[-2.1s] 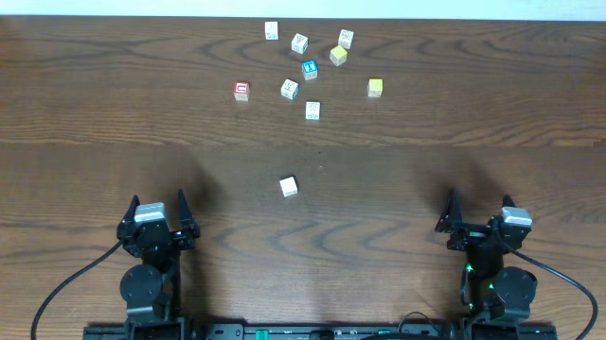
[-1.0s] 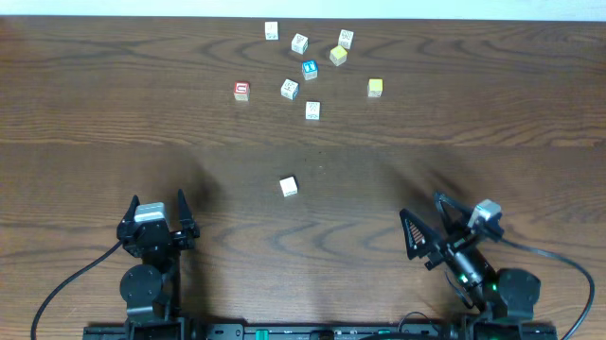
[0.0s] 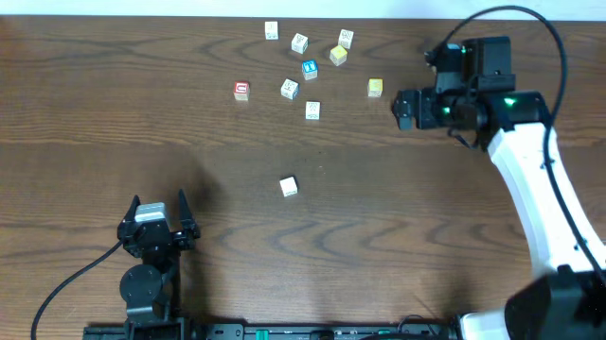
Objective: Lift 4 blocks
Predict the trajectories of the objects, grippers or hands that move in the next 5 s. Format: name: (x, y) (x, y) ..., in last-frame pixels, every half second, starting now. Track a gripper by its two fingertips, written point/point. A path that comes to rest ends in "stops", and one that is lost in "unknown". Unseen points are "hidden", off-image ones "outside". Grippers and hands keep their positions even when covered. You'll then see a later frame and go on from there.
yellow-topped block: (375, 88) (375, 88) hidden hidden hidden hidden hidden hidden (370, 101) hidden hidden
robot's right gripper: (392, 105)/(436, 100) (364, 74)/(407, 68) (358, 69)/(398, 74) (357, 83)/(387, 87) (362, 78)/(387, 81) (366, 86)/(383, 87) (373, 80)/(383, 80) (373, 94)/(382, 94) (347, 115)/(358, 114) (343, 183)/(353, 183) (330, 178)/(351, 177)

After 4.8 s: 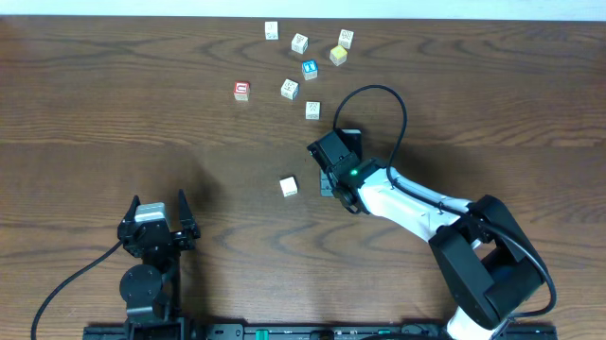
robot's left gripper: (140, 198)/(180, 193) (140, 198)/(180, 193) (140, 198)/(180, 193) (139, 198)/(180, 193) (140, 199)/(180, 192) (167, 203)/(201, 198) (179, 182)/(213, 183) (173, 168)/(210, 172) (178, 181)/(214, 184) (180, 186)/(216, 188) (180, 186)/(216, 189)
robot's right gripper: (336, 176)/(346, 175) (327, 182)/(354, 180) (314, 140)/(358, 134) (305, 101)/(334, 97) (303, 115)/(327, 112) (311, 106)/(319, 106) (331, 103)/(340, 102) (387, 97)/(397, 97) (373, 173)/(383, 173) (358, 177)/(366, 177) (354, 175)/(362, 175)

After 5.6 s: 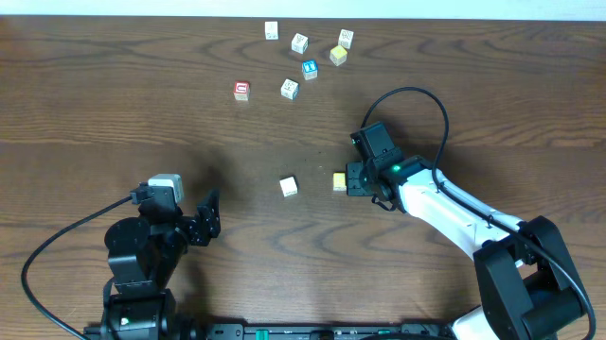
white block with blue side: (290, 89) (290, 89) (290, 89) (290, 89) hidden hidden hidden hidden hidden hidden (389, 189)
robot's left gripper: (180, 186)/(216, 189) (180, 186)/(216, 189) (180, 186)/(216, 189) (180, 186)/(215, 189) (152, 194)/(189, 188) (150, 196)/(187, 189) (149, 196)/(187, 189) (150, 196)/(187, 189) (150, 196)/(187, 189) (150, 197)/(187, 190) (154, 200)/(192, 194)
robot's right gripper: (355, 178)/(363, 178) (351, 178)/(367, 178) (350, 167)/(378, 166) (320, 100)/(353, 98) (281, 84)/(309, 83) (283, 78)/(308, 82) (280, 80)/(298, 86) (292, 83)/(299, 85) (305, 91)/(313, 92) (427, 75)/(438, 78) (391, 167)/(400, 168)

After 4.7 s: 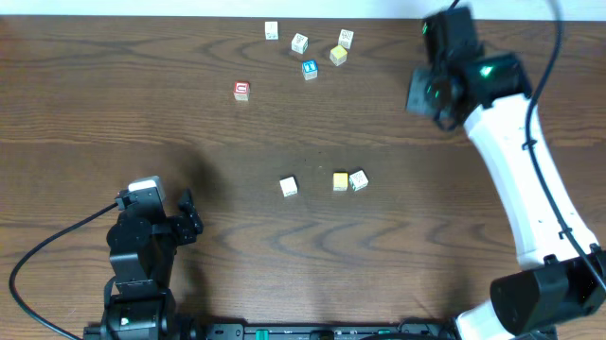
yellow-topped block: (340, 181) (340, 181) (340, 181) (338, 181) (334, 181) (330, 182) (321, 184) stops
white block with green side: (358, 180) (358, 180) (358, 180) (354, 181) (348, 183) (344, 183) (336, 185) stops
robot's right gripper: (420, 107)/(431, 109) (383, 184)/(392, 184) (374, 179)/(383, 179) (368, 176)/(376, 176) (359, 179)/(367, 178) (356, 172)/(364, 172) (348, 177)/(356, 177) (352, 182)/(360, 181) (346, 186)/(354, 185) stops

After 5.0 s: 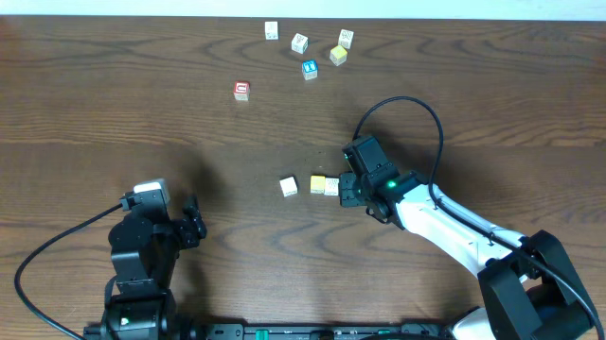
robot's right gripper: (347, 185)/(356, 185) (347, 184)/(358, 183) (347, 181)/(357, 181) (368, 179)/(368, 179) (373, 184)/(373, 184) (371, 189)/(371, 189) (362, 190)/(362, 190) (359, 190)/(359, 190) stops

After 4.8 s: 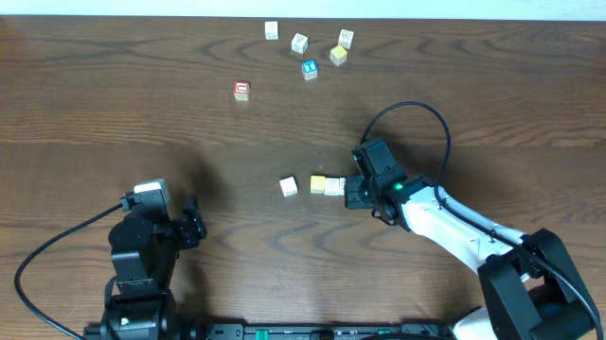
robot's right gripper: (356, 188)/(356, 188) (356, 186)/(356, 186) (369, 202)/(369, 202) (349, 157)/(349, 157) (332, 150)/(332, 150) (315, 154)/(315, 154) (316, 160)/(316, 160) (320, 166)/(320, 166) stops

